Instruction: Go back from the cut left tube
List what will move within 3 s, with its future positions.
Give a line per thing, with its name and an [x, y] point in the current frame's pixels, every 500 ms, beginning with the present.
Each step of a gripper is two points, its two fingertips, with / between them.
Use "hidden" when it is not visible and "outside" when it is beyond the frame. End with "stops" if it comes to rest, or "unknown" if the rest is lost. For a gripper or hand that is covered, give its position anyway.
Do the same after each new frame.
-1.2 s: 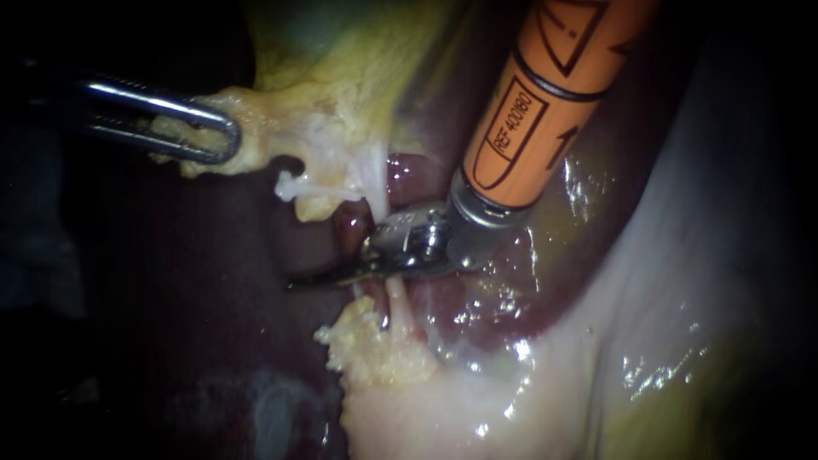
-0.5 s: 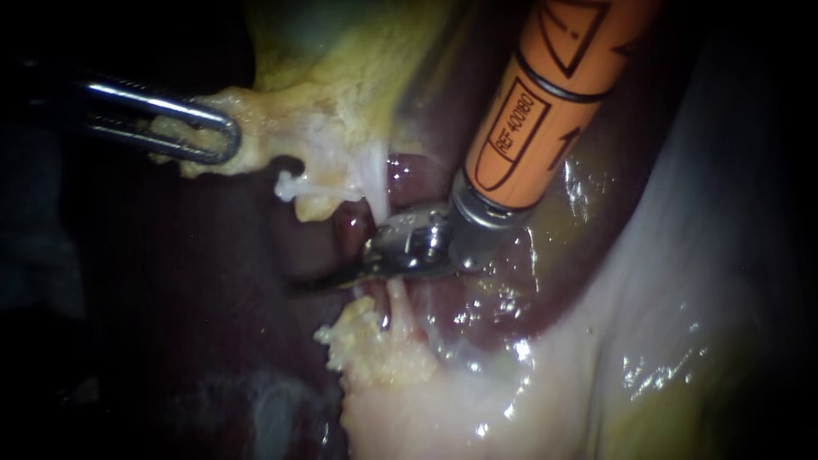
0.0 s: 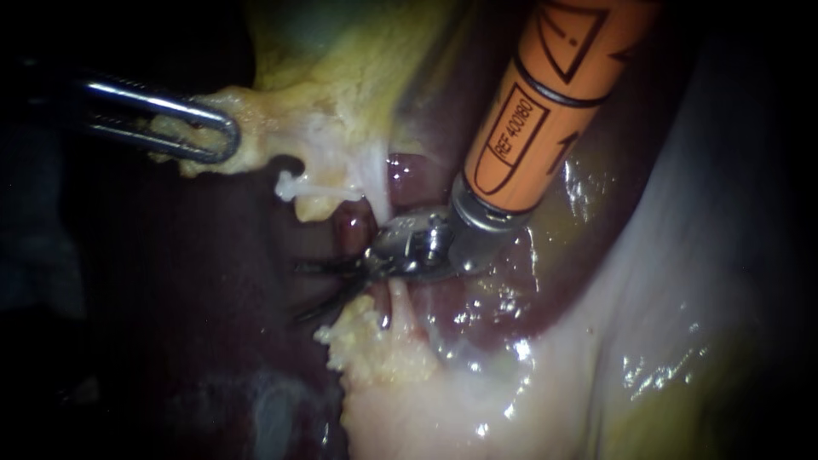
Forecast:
yellow-green gallbladder: [340, 92] [340, 92] [340, 92] [340, 92] [347, 92] [356, 92] [363, 92]
left forceps gripper: [239, 135]/[233, 146] [238, 135]/[232, 145] [237, 133]/[230, 144] [235, 131]/[229, 141] [260, 134]/[253, 144] [291, 138]/[284, 149] [316, 142]/[308, 153]
right scissors gripper: [290, 267]/[294, 322] [330, 269]/[339, 332] [401, 260]/[412, 332] [468, 228]/[482, 304] [481, 222]/[495, 299] stops

